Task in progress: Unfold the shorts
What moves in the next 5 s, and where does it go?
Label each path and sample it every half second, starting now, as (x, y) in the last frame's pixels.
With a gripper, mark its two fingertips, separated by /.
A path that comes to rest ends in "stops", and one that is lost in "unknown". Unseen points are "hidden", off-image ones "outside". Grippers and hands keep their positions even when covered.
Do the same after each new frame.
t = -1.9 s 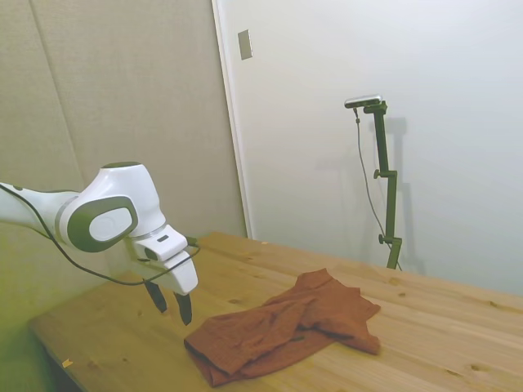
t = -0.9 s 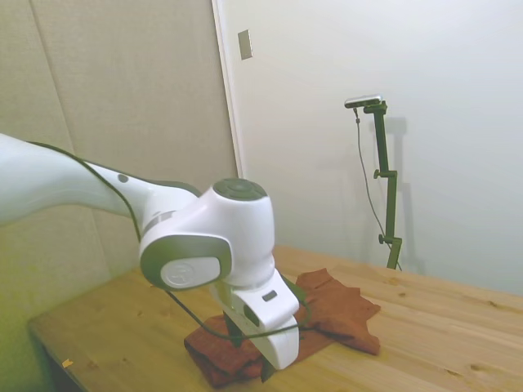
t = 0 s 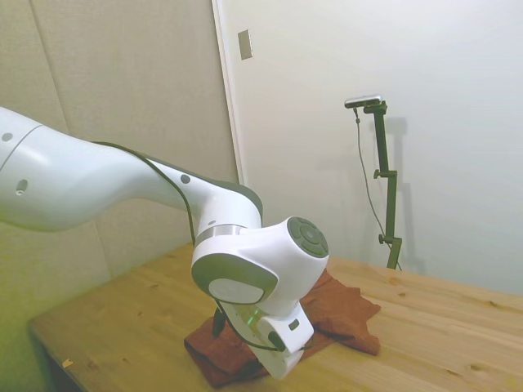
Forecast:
rust-brown shorts: (284, 328) (284, 328) (284, 328) (284, 328) (285, 329) (287, 332) (293, 335) (292, 335) (287, 335) (280, 336) (272, 336)
gripper: (244, 374)/(219, 339) (241, 365)/(217, 332) (239, 366)/(216, 333) (235, 360)/(221, 340) (233, 356)/(227, 348) (236, 365)/(236, 365) (253, 364)/(253, 364) (242, 331)/(242, 331) (205, 318)/(205, 318) (202, 310)/(202, 310) (182, 316)/(182, 316)

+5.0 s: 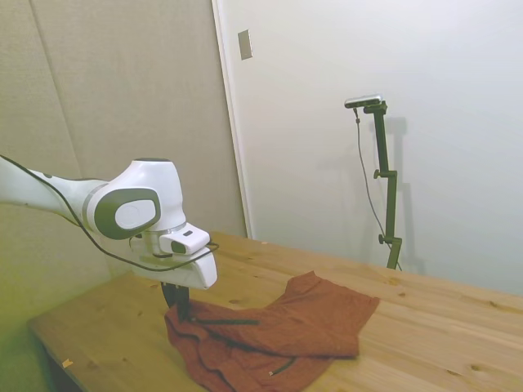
gripper: (182, 316)/(182, 316) (188, 319)/(179, 317) (207, 288)/(186, 278) (309, 338)/(288, 311) (345, 353)/(327, 322) (359, 355)/(340, 324) (340, 356)/(323, 326) (341, 367)/(324, 336) (342, 369)/(327, 341) (340, 363)/(332, 348) (338, 356)/(336, 352)

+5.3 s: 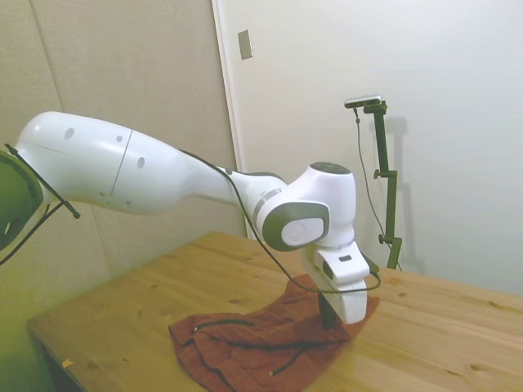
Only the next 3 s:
rust-brown shorts: (273, 336) (274, 335) (272, 330) (269, 323) stops
gripper: (332, 333)/(332, 333) (310, 285)/(310, 285) (289, 253)/(289, 253) (255, 242)/(255, 242) (240, 245)/(240, 245) (246, 243)/(242, 240) (252, 274)/(242, 266)

